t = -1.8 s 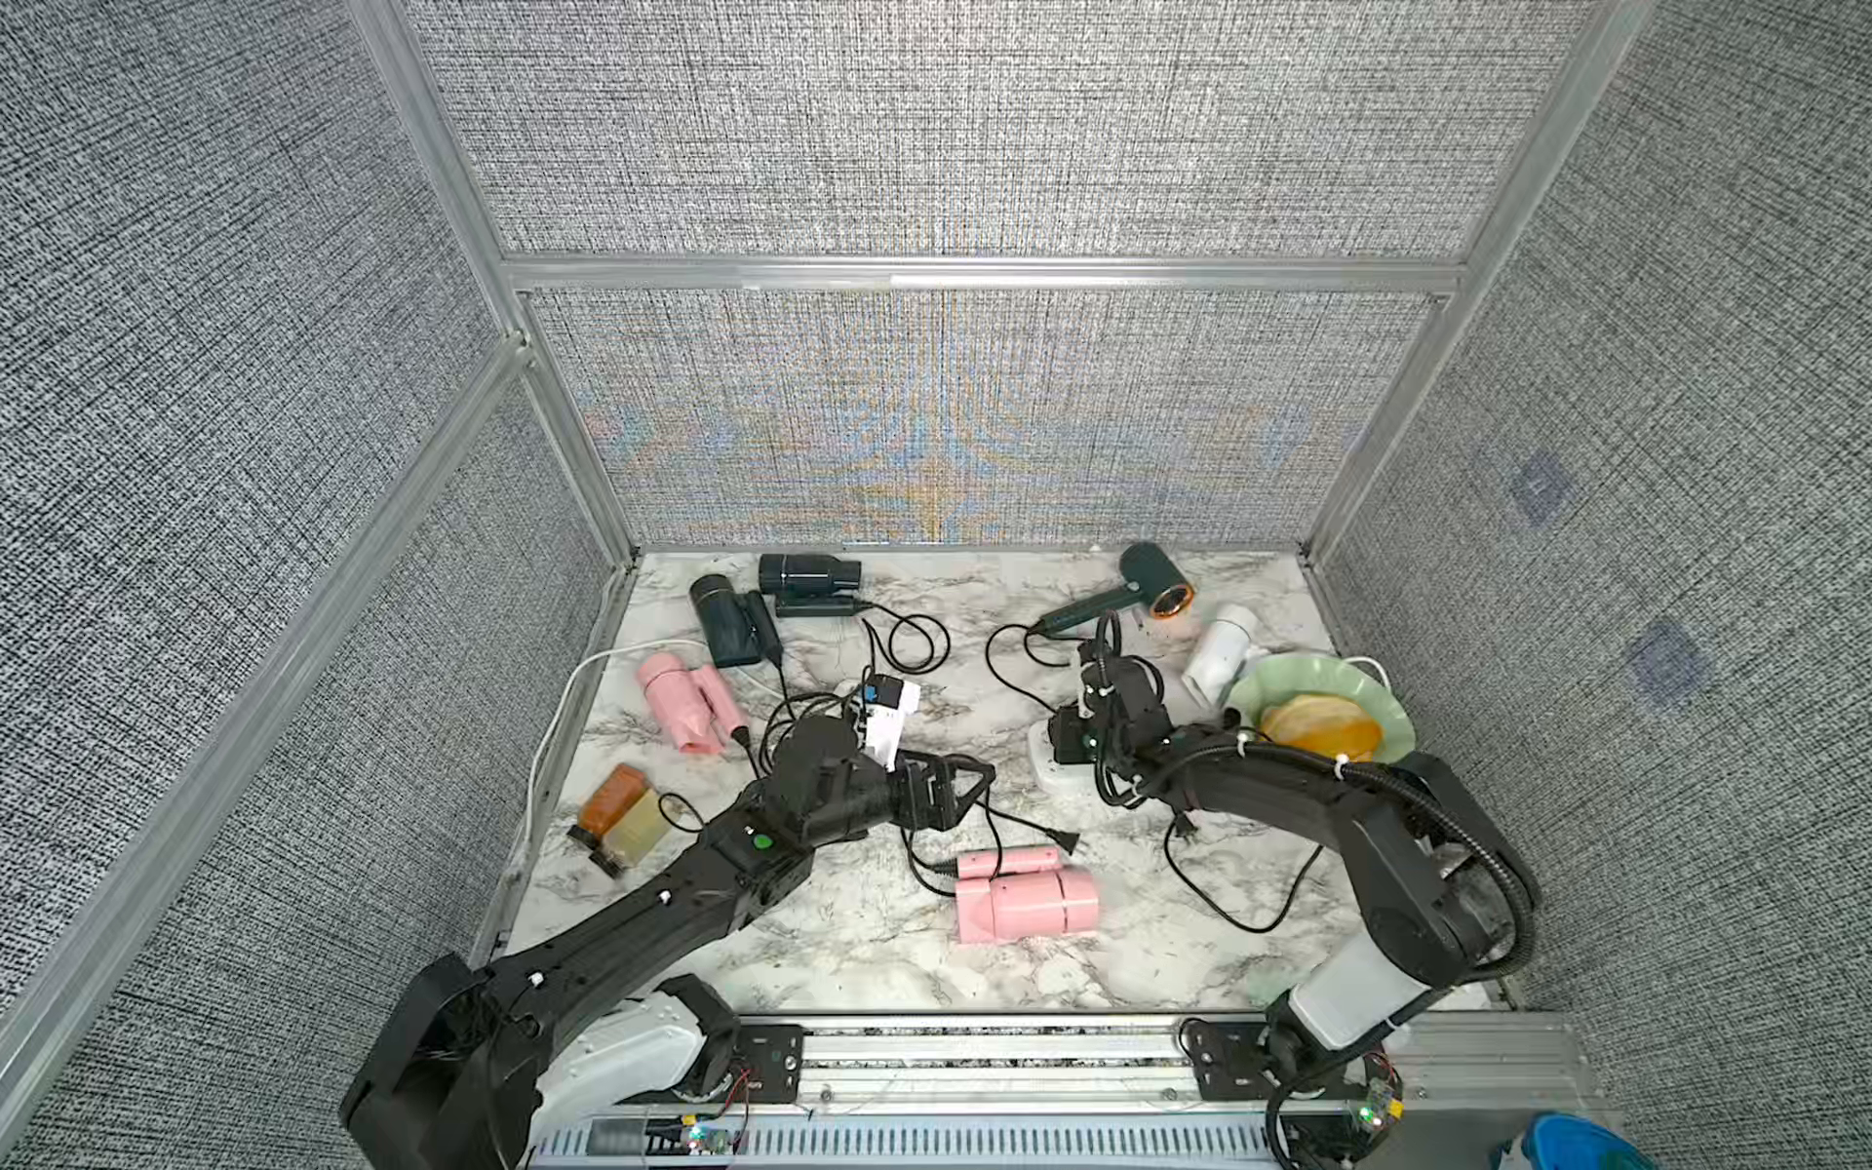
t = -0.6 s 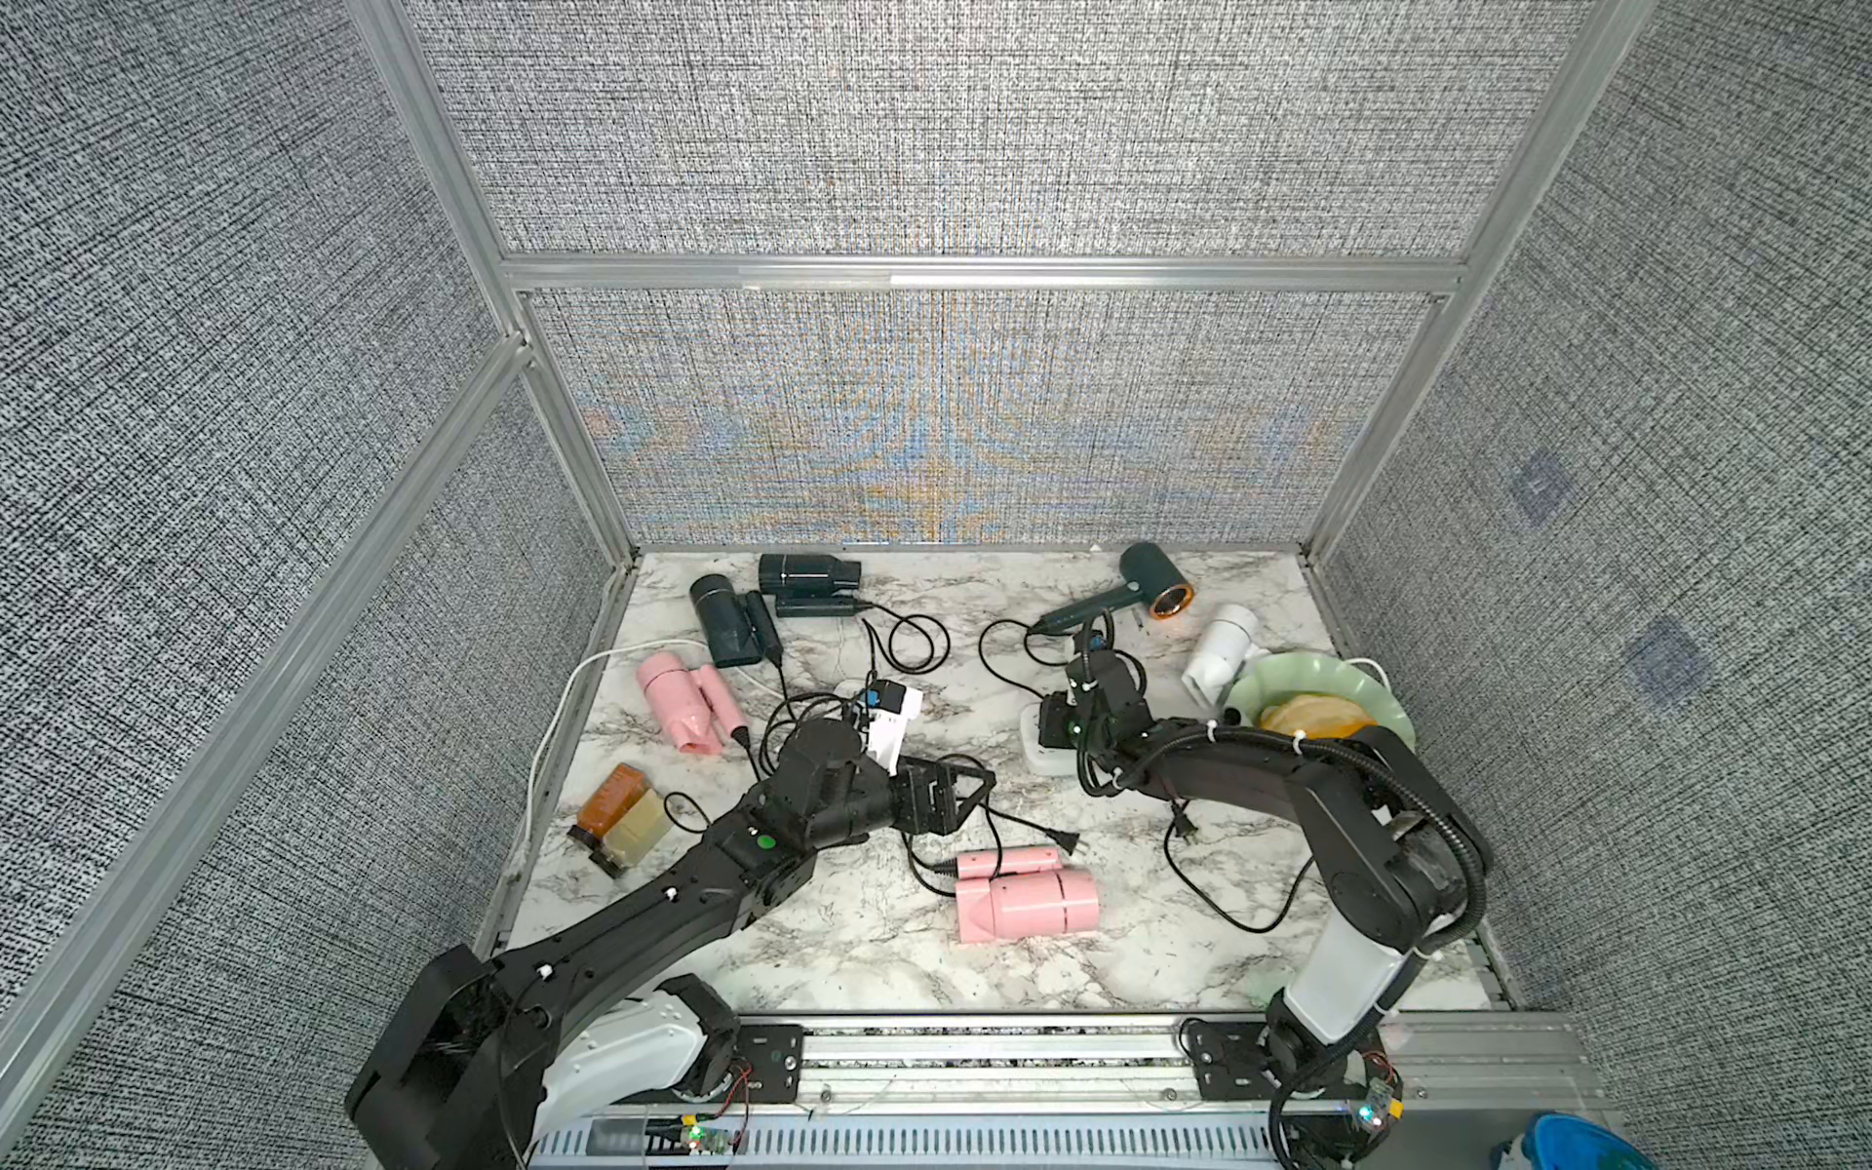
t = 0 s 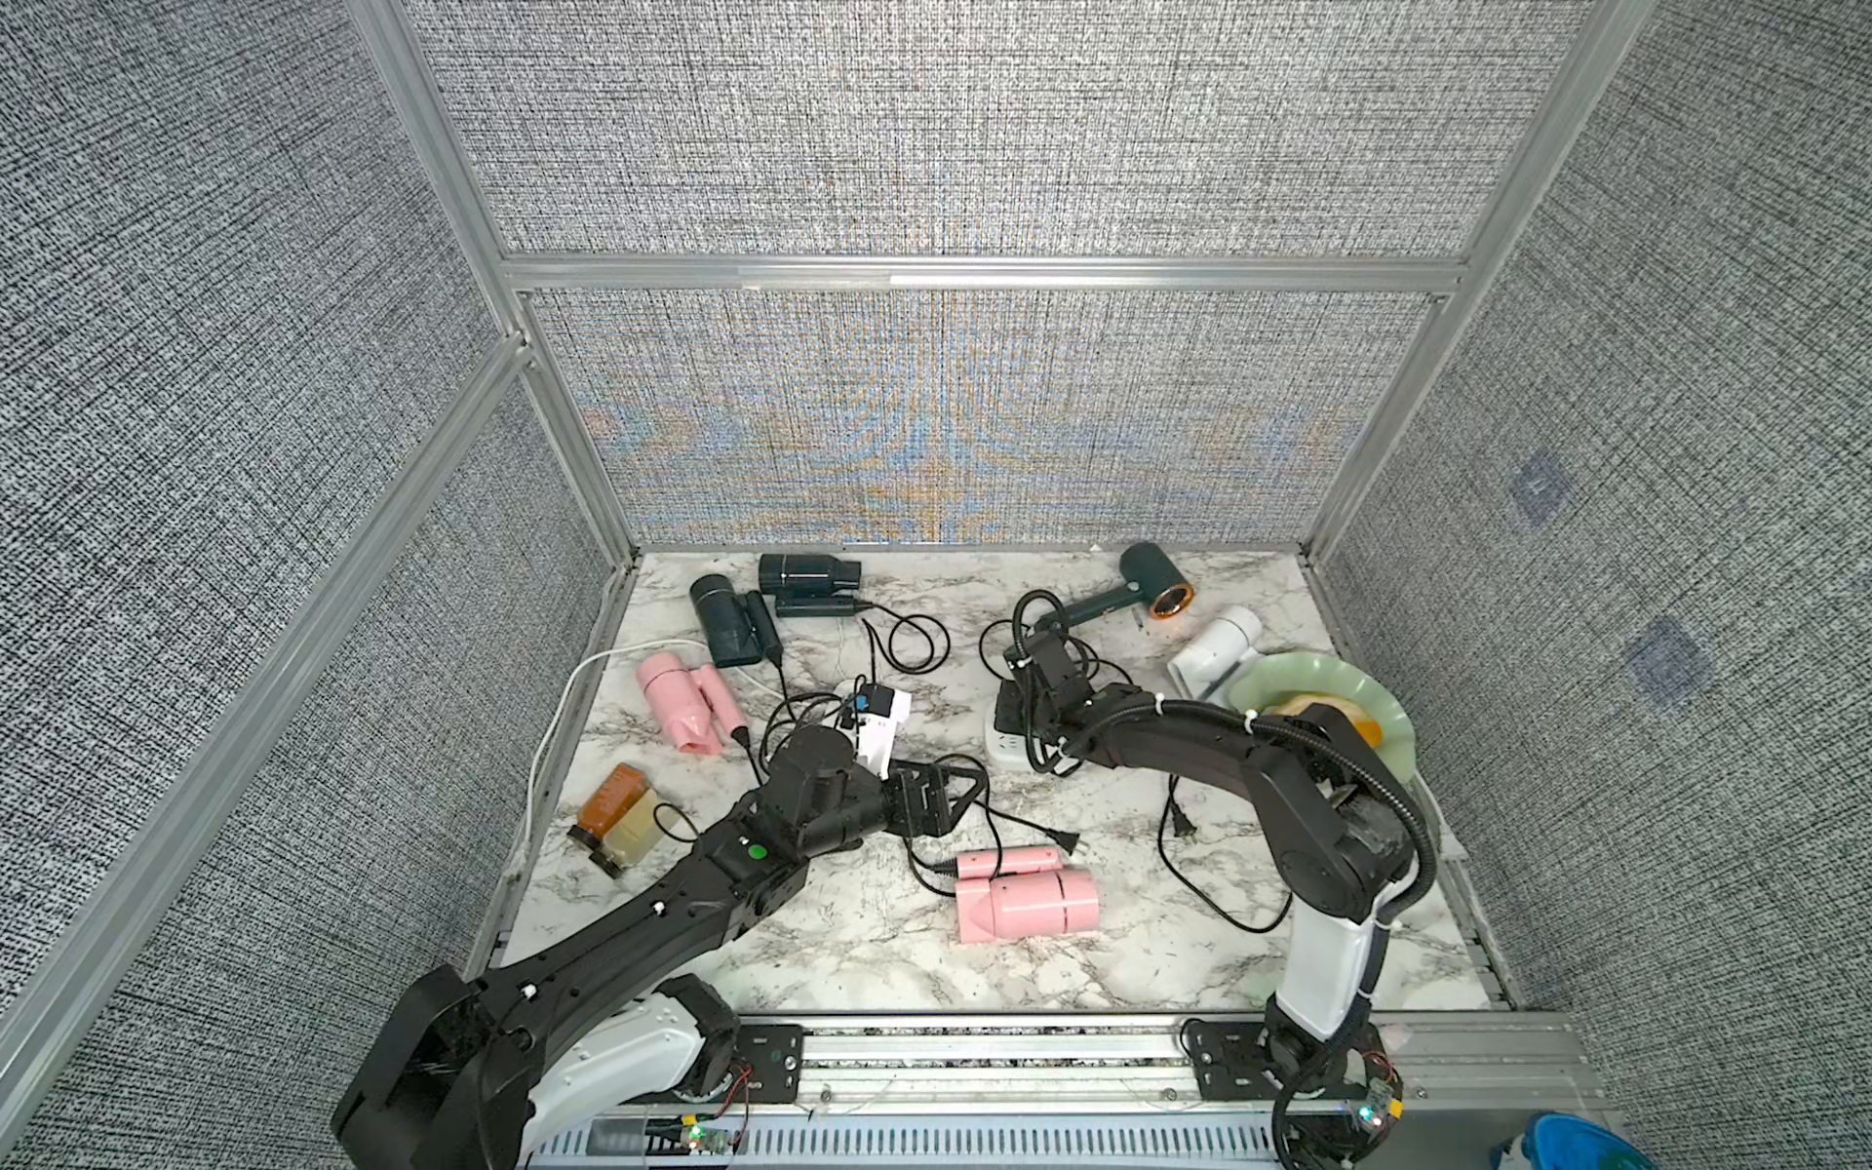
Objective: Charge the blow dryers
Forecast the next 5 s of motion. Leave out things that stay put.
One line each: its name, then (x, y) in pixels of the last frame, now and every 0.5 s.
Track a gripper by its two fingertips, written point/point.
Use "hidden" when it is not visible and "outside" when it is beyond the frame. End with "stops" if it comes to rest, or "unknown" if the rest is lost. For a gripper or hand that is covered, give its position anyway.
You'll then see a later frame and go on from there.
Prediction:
black plug of white dryer: (1182, 822) (1182, 822) (1182, 822) (1182, 822) (1182, 822) (1182, 822) (1182, 822) (1157, 794) (1106, 746) (1079, 749) (1072, 749)
left gripper: (983, 778)/(974, 801) (986, 775)/(977, 801) (1000, 779)/(989, 801) (1011, 784)/(999, 803) (1019, 789)/(1008, 807) (1023, 790)/(1011, 807) (1026, 790)/(1014, 807) (1027, 784)/(1016, 802) (1027, 772)/(1018, 790) (1030, 766)/(1021, 784) (1028, 752)/(1019, 767)
right gripper: (997, 705)/(1000, 731) (1003, 711)/(1009, 740) (1087, 748)/(1095, 782) (1141, 778)/(1148, 811) (1175, 802)/(1178, 832) (1177, 810)/(1180, 837) (1174, 815)/(1176, 834) (1152, 795)/(1155, 810) (1100, 755)/(1106, 766) (1073, 760)/(1079, 769) (1066, 759)/(1072, 769)

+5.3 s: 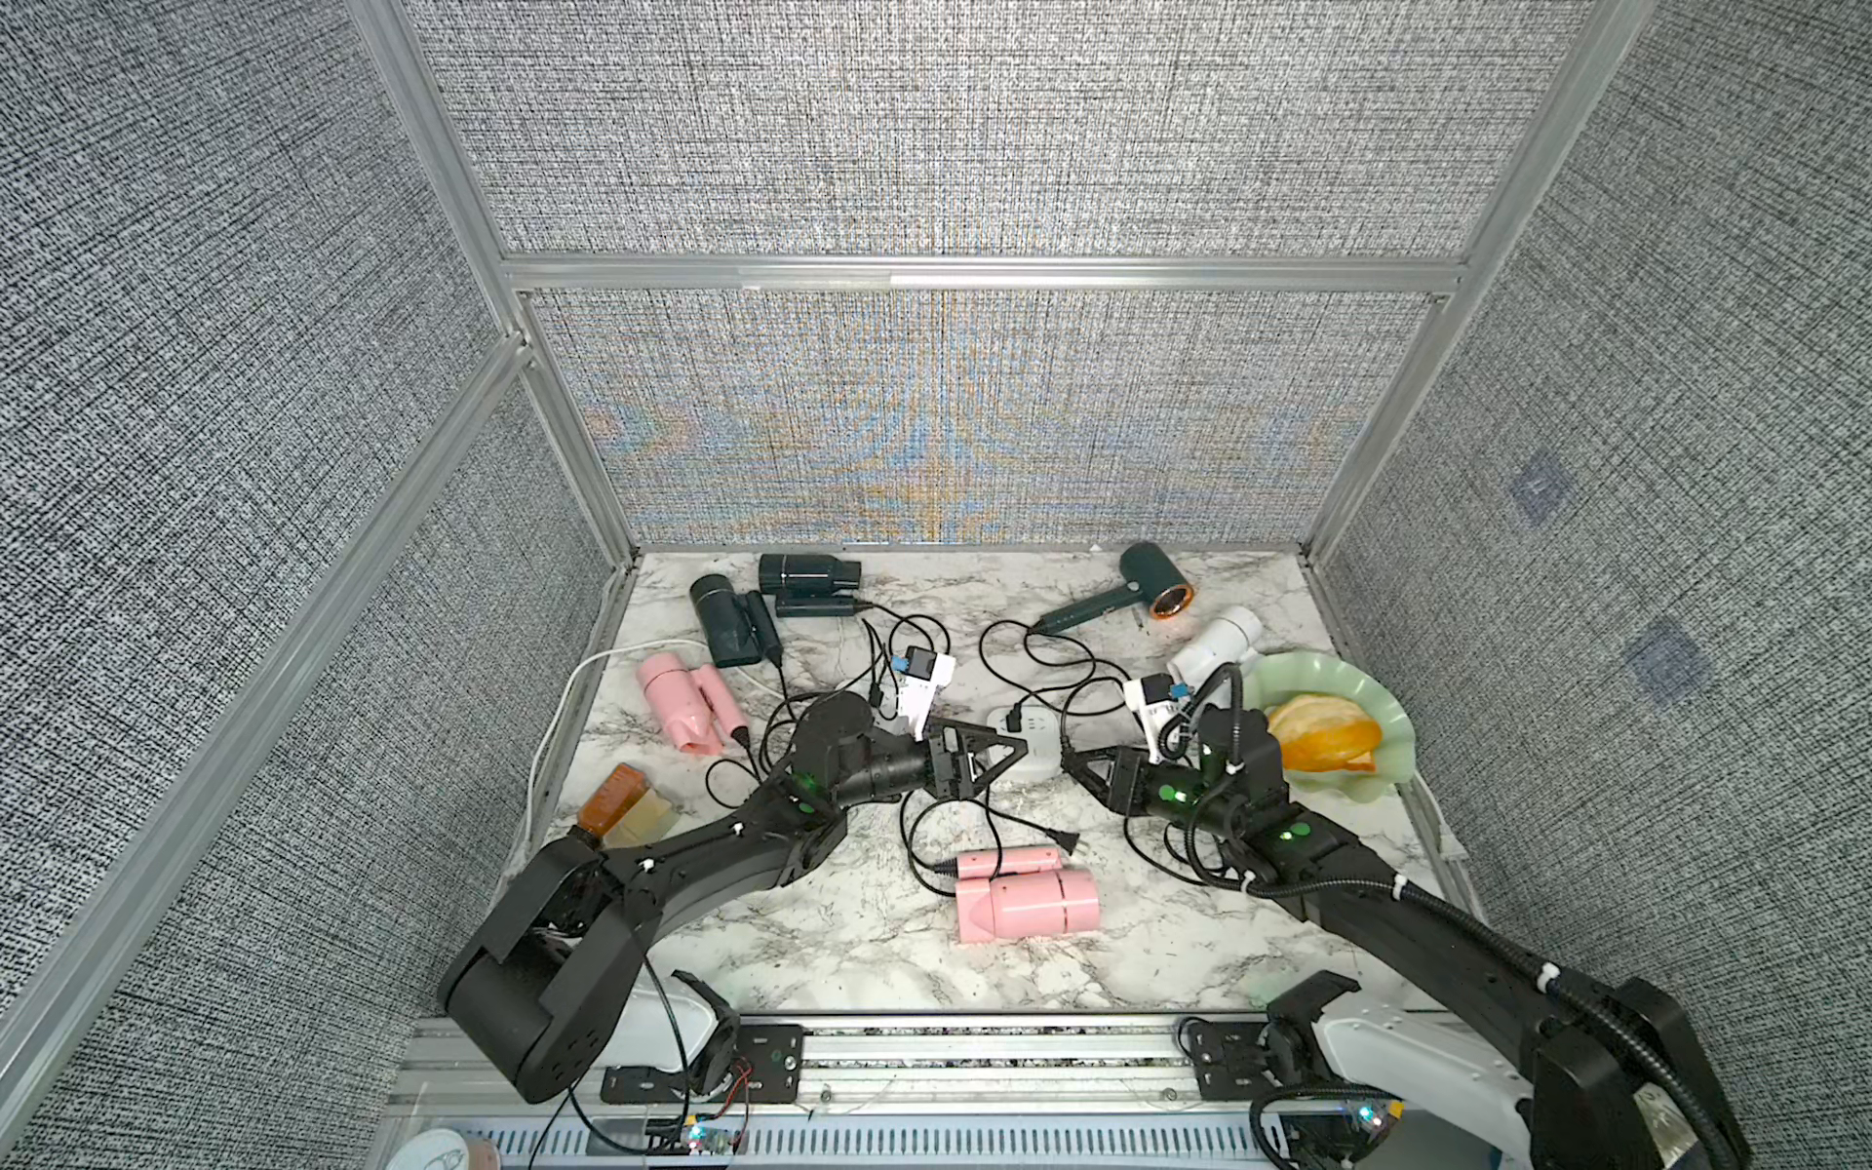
black plug of white dryer: (1068, 749) (1059, 752) (1053, 752) (1053, 752) (1047, 763) (1042, 778) (1044, 781) (1046, 778) (1056, 774) (1079, 766) (1088, 753)
left gripper: (1027, 743)/(1018, 758) (1044, 728)/(1038, 740) (1056, 714)/(1050, 725) (1056, 714)/(1050, 722) (1059, 714)/(1053, 723) (1054, 731)/(1048, 744) (1055, 734)/(1049, 749) (1059, 731)/(1053, 745) (1066, 714)/(1057, 733) (1046, 717)/(1034, 740) (1007, 752)/(997, 773)

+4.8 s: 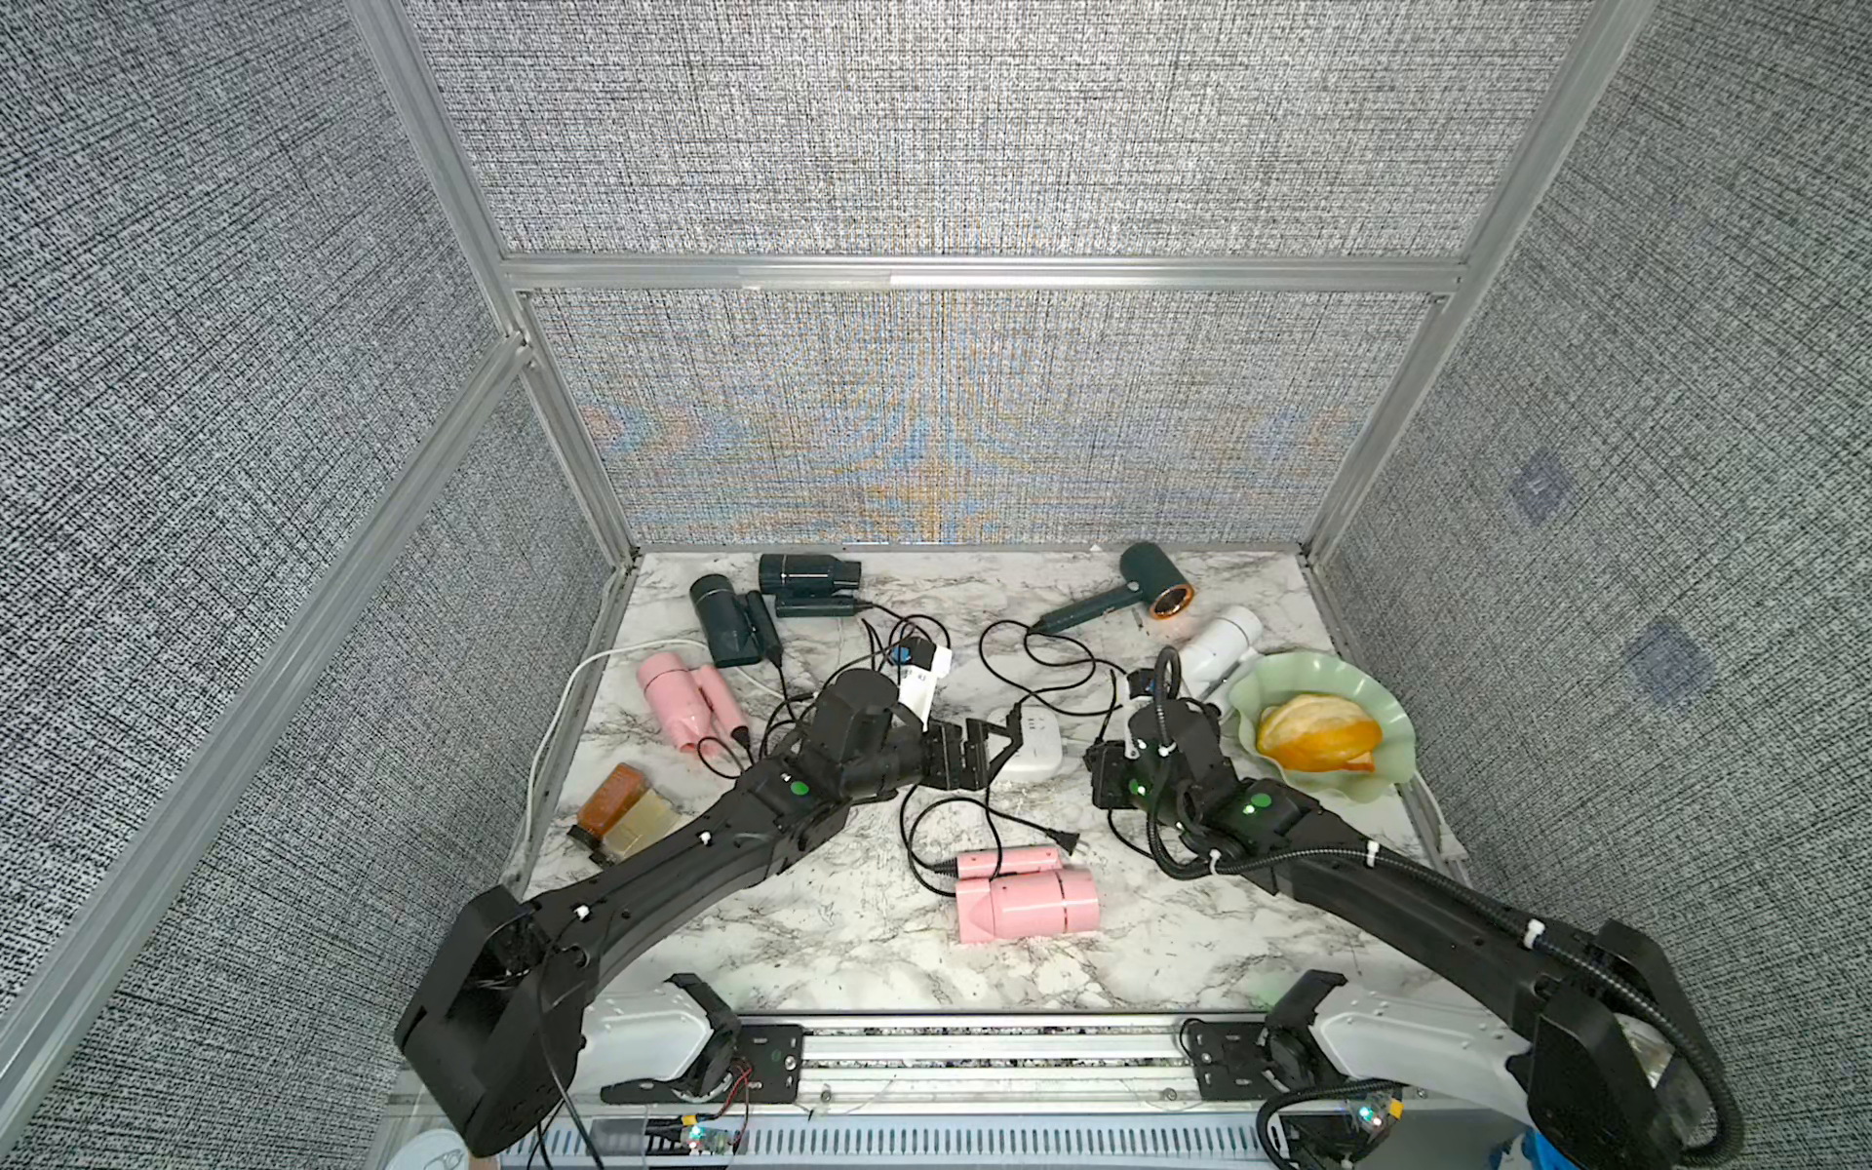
black plug of white dryer: (1094, 760) (1074, 741) (1050, 726) (1038, 722) stops
left gripper: (1021, 734)/(1009, 758) (998, 766)/(989, 788) (996, 775)/(987, 799) stops
right gripper: (1088, 755)/(1094, 775) (1068, 736)/(1072, 756) (1044, 723)/(1047, 744) (1033, 720)/(1035, 740) (1028, 718)/(1031, 738) (1027, 717)/(1030, 737) (1026, 716)/(1029, 736) (1025, 714)/(1027, 735) (1024, 714)/(1027, 734) (1030, 722)/(1030, 752) (1024, 720)/(1027, 752)

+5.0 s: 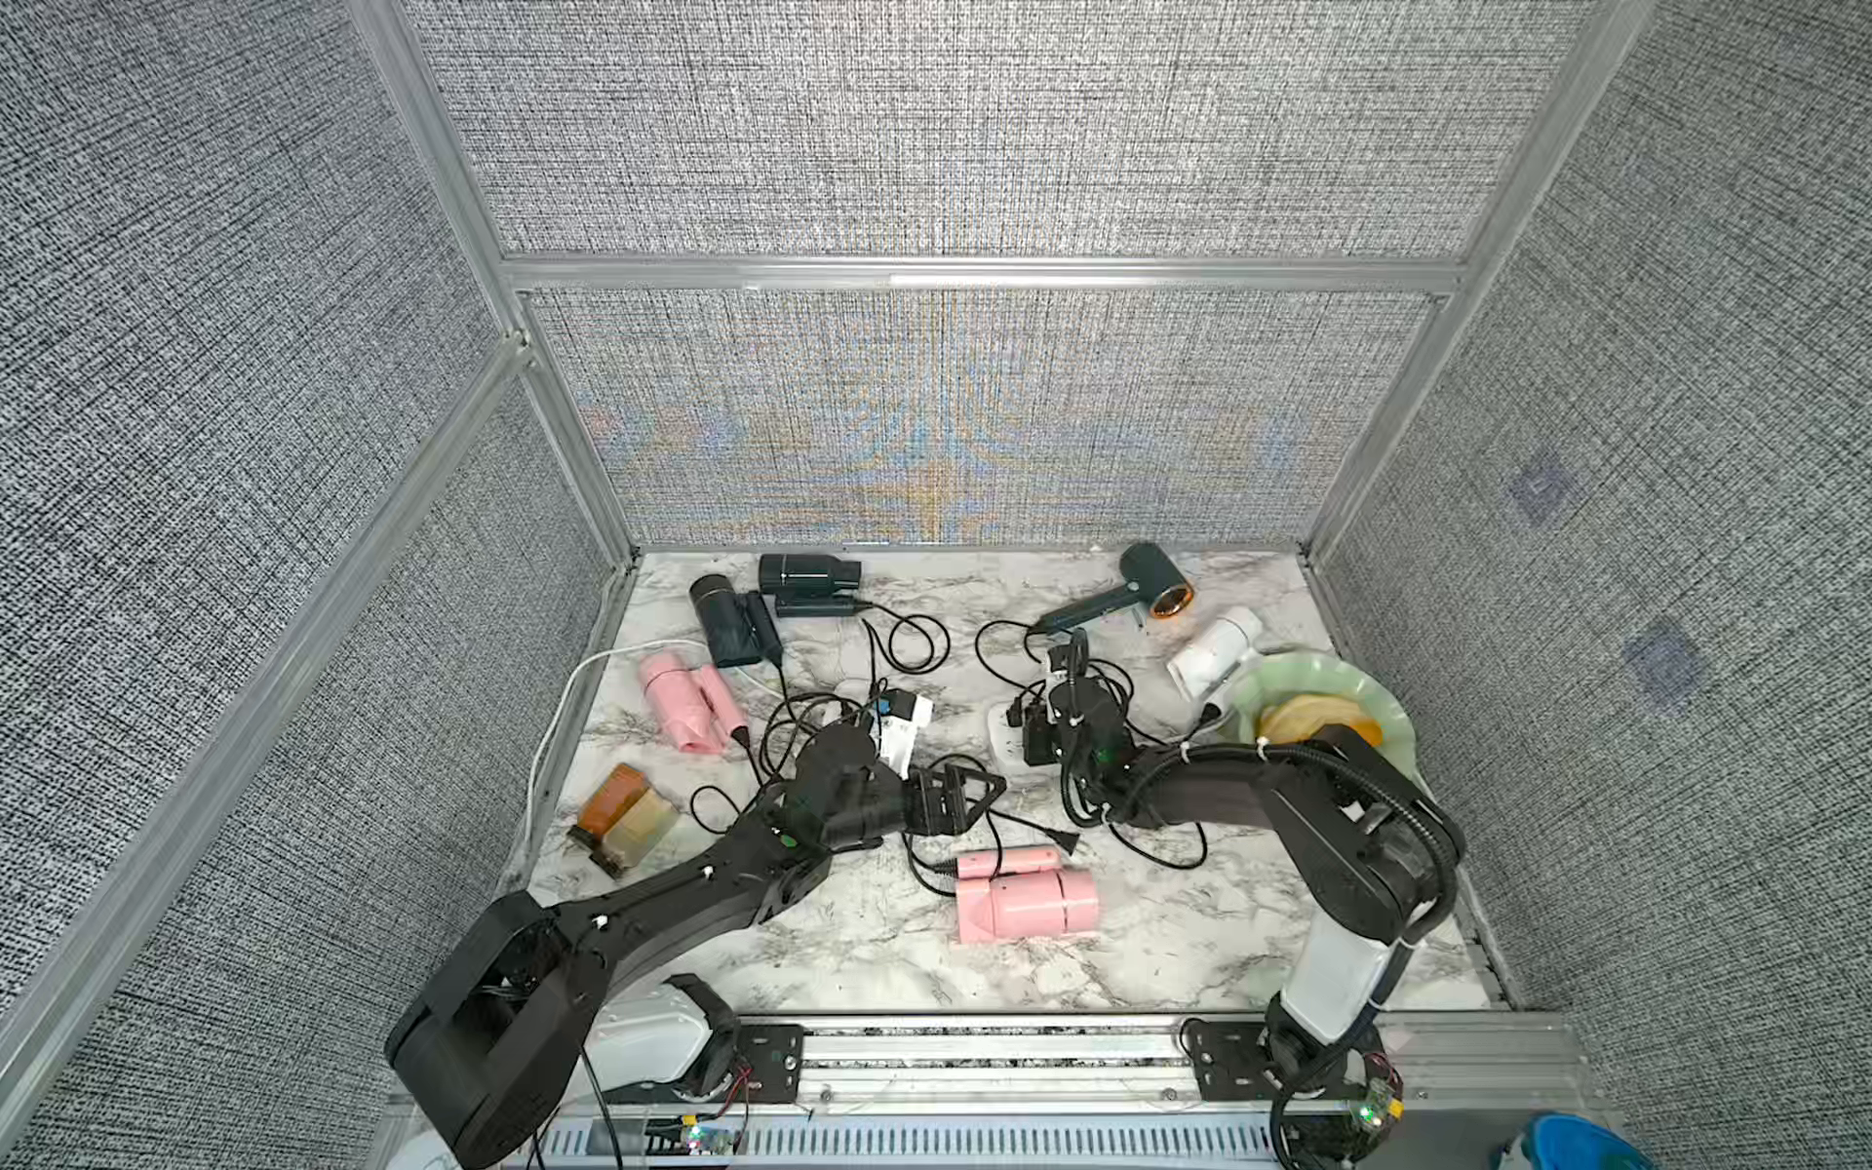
black plug of pink dryer: (1065, 839) (1065, 839) (1065, 839) (1065, 839) (1065, 839) (1065, 839) (1065, 839) (1065, 839) (1060, 832) (1050, 813) (1033, 819)
left gripper: (1003, 781)/(992, 801) (993, 785)/(981, 807) (982, 789)/(970, 812) (968, 794)/(957, 819) (954, 799)/(942, 827) (939, 803)/(927, 835) (939, 803)/(926, 835) (943, 802)/(929, 832) (951, 790)/(938, 815) (965, 760)/(956, 775) (974, 758)/(965, 772)
right gripper: (1024, 720)/(1027, 752) (1036, 722)/(1039, 754) (1048, 725)/(1051, 757) (1055, 744)/(1062, 779) (1061, 768)/(1074, 805) (1066, 791)/(1086, 831) (1059, 799)/(1080, 838) (1048, 804)/(1071, 839) (1039, 800)/(1060, 830) (1033, 781)/(1050, 807) (1027, 784)/(1044, 810)

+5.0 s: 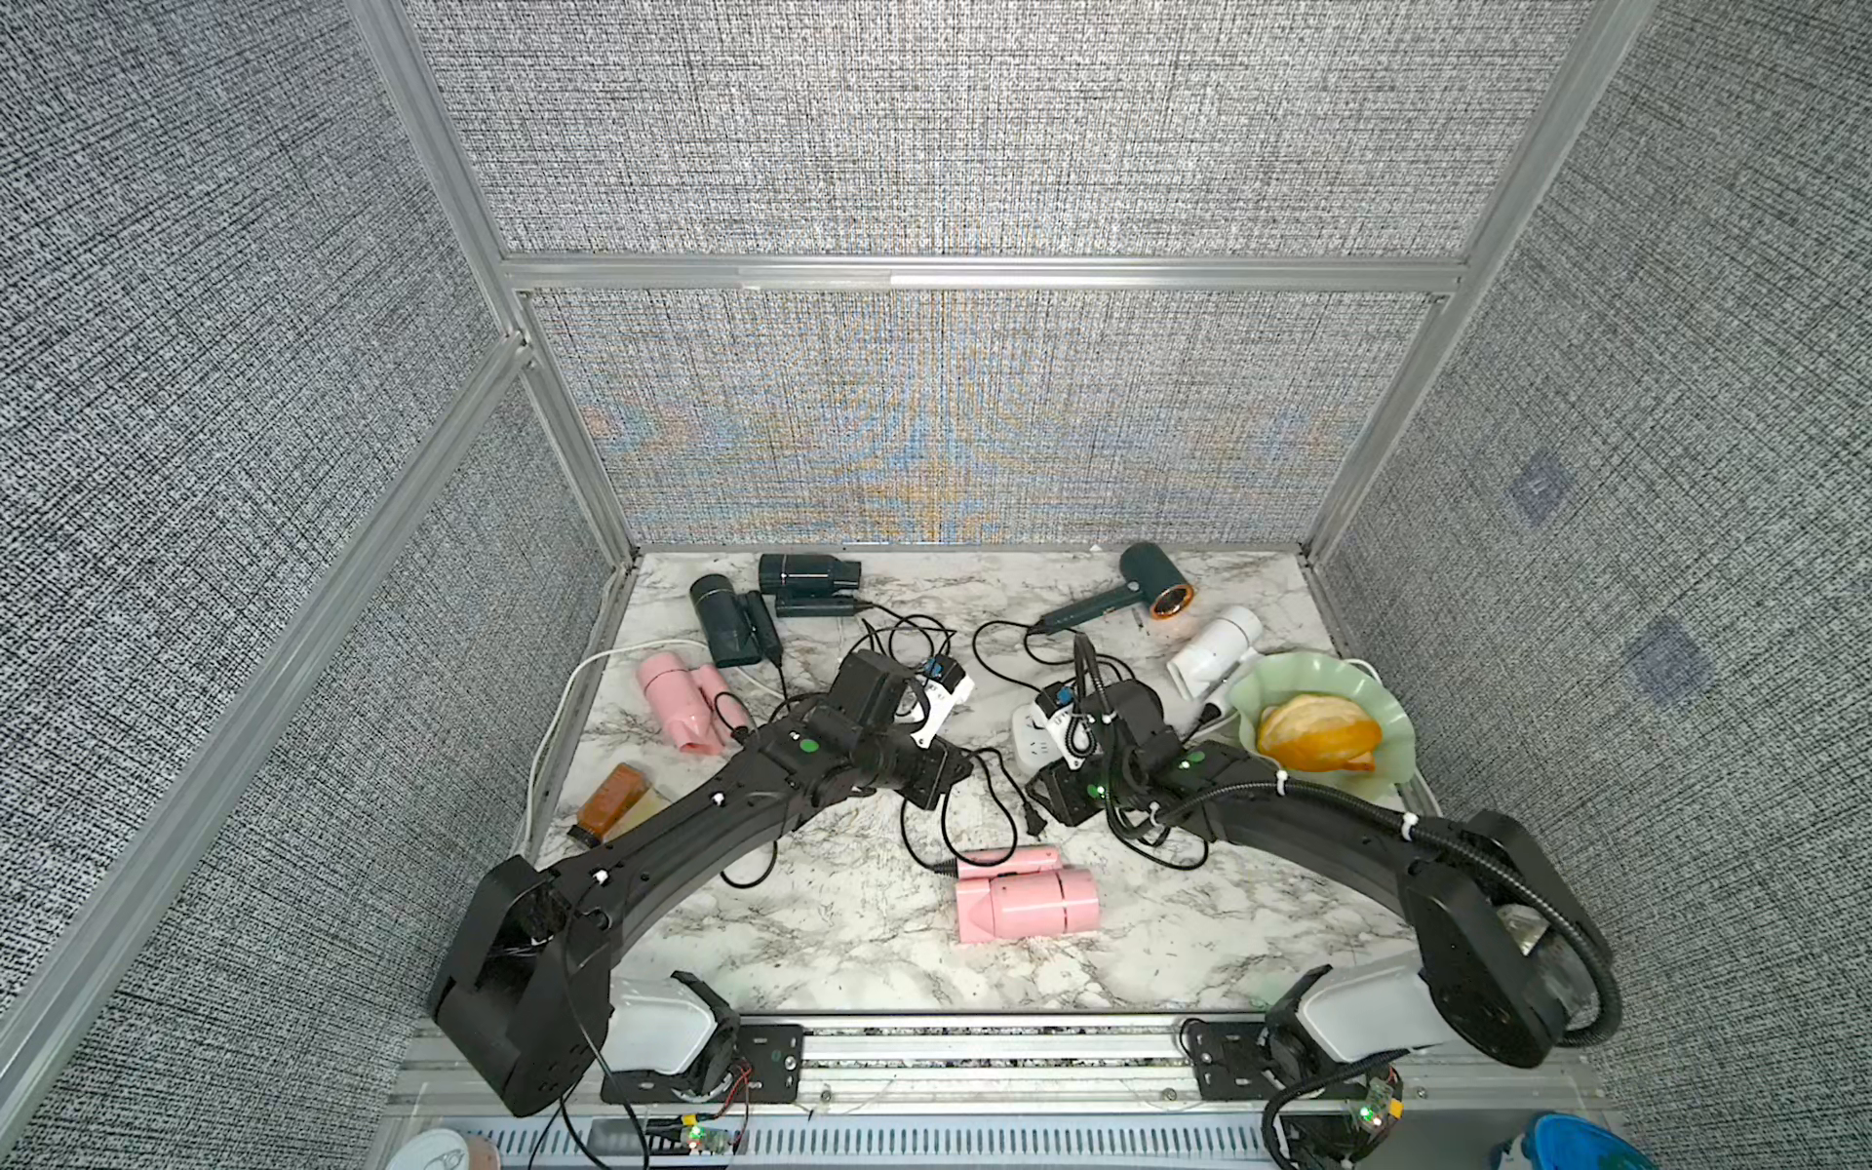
black plug of pink dryer: (1033, 819) (1033, 816) (1032, 804) (1028, 787) (1024, 789) (1025, 796) (1026, 803) (1007, 804) (997, 813) (992, 813) (990, 798)
left gripper: (974, 758)/(965, 772) (977, 760)/(968, 775) (971, 751)/(962, 764) (932, 733)/(923, 747) (912, 728)/(903, 743) (910, 727)/(901, 741) (907, 726)/(898, 740) (940, 737)/(935, 760) (981, 743)/(975, 763) (992, 741)/(986, 755) (988, 732)/(982, 741)
right gripper: (1027, 784)/(1044, 810) (1015, 790)/(1030, 810) (1022, 774)/(1031, 789) (1016, 755)/(1025, 769) (1012, 759)/(1021, 768) (1014, 764)/(1022, 772) (1015, 768)/(1024, 777) (994, 769)/(1002, 778) (983, 778)/(988, 787) (982, 776)/(988, 787) (994, 768)/(1004, 789)

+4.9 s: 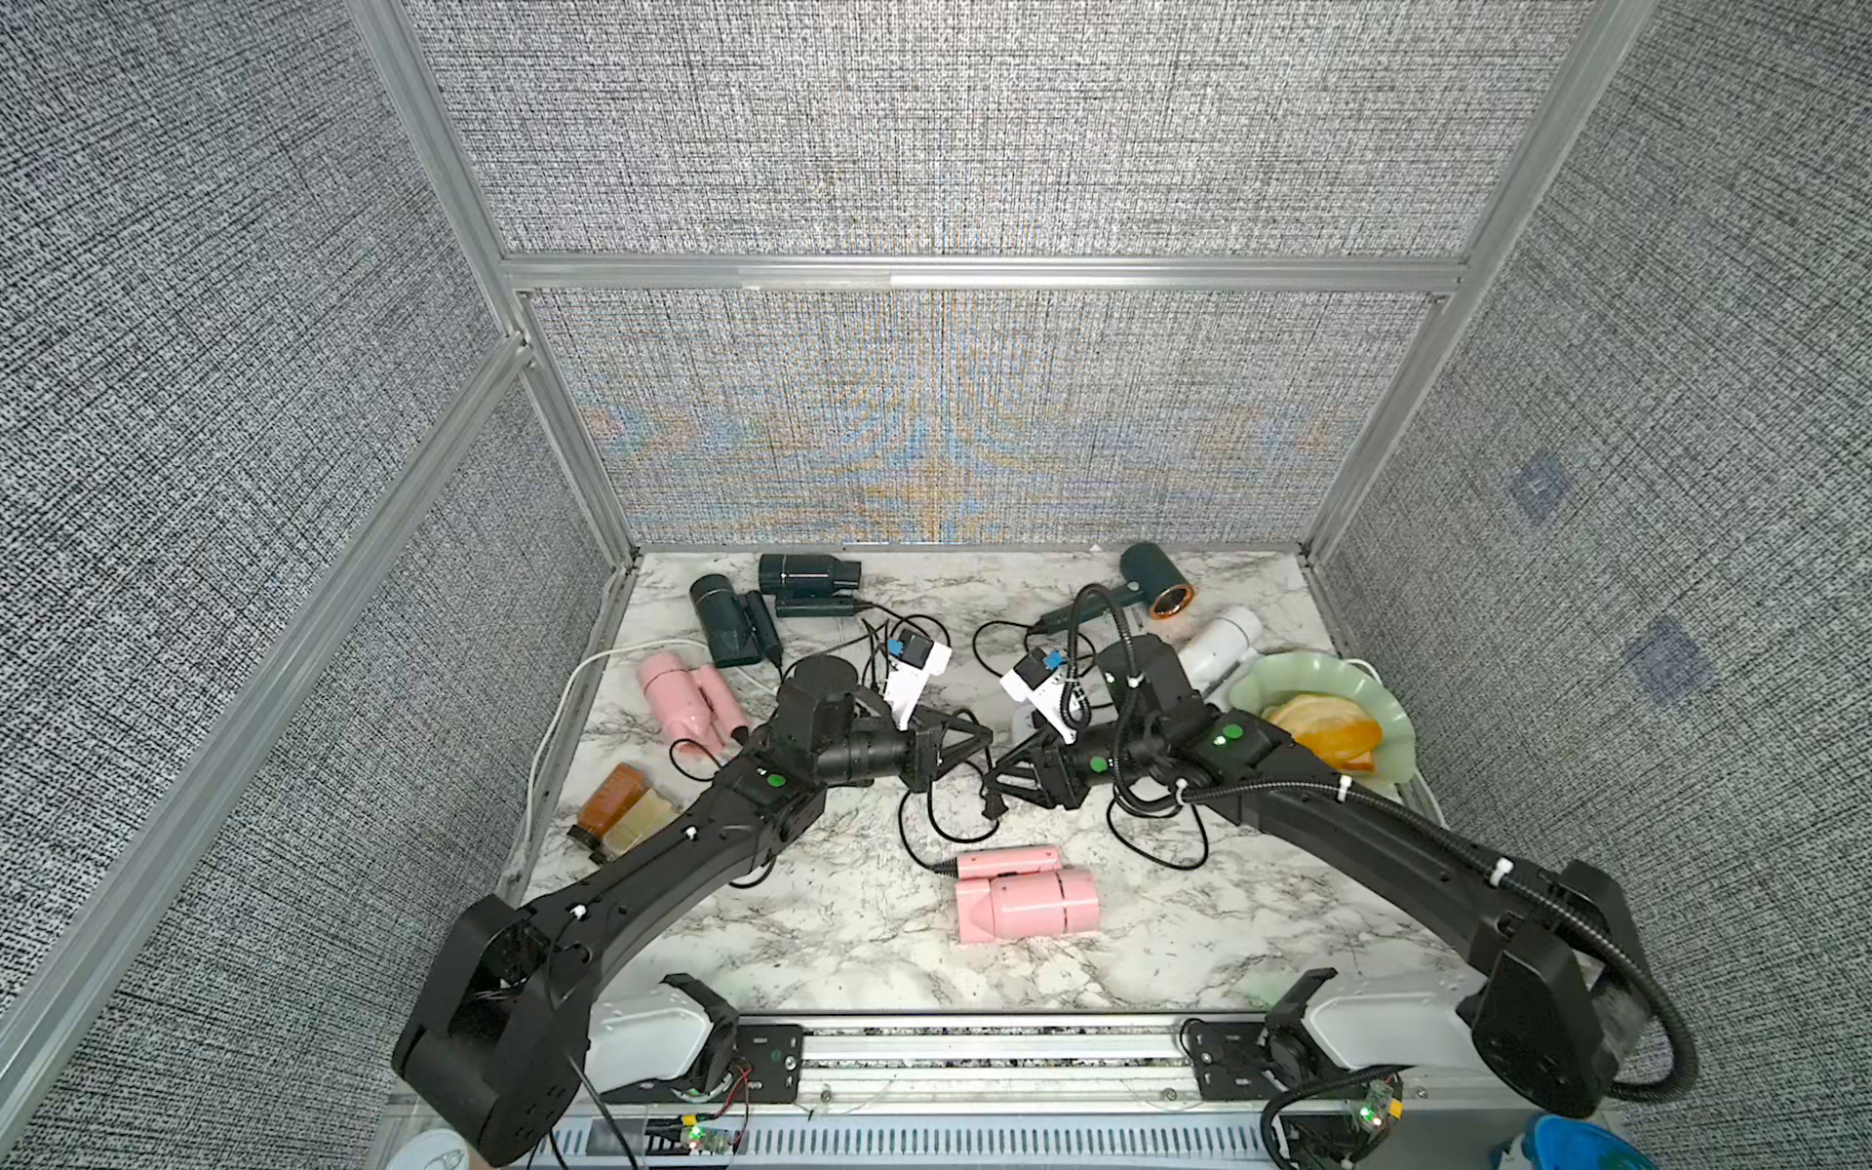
black plug of pink dryer: (992, 801) (983, 784) (986, 778) (989, 772) (994, 769) (1041, 743) (1044, 749) (1022, 773) stops
left gripper: (992, 734)/(986, 743) (971, 722)/(965, 734) (973, 722)/(968, 734) (974, 722)/(971, 734) (983, 725)/(980, 740) (1030, 731)/(1021, 752) (1015, 766)/(1006, 784) (1025, 740)/(1018, 760) (1033, 728)/(1024, 747) stops
right gripper: (989, 769)/(997, 790) (1015, 763)/(1033, 787) (1000, 760)/(1012, 785) (986, 758)/(992, 784) (989, 760)/(994, 781) (1038, 740)/(1041, 758) (1035, 728)/(1044, 743) (1016, 748)/(1025, 762) (1011, 755)/(1020, 771) (1007, 759)/(1019, 780) (1009, 763)/(1024, 787)

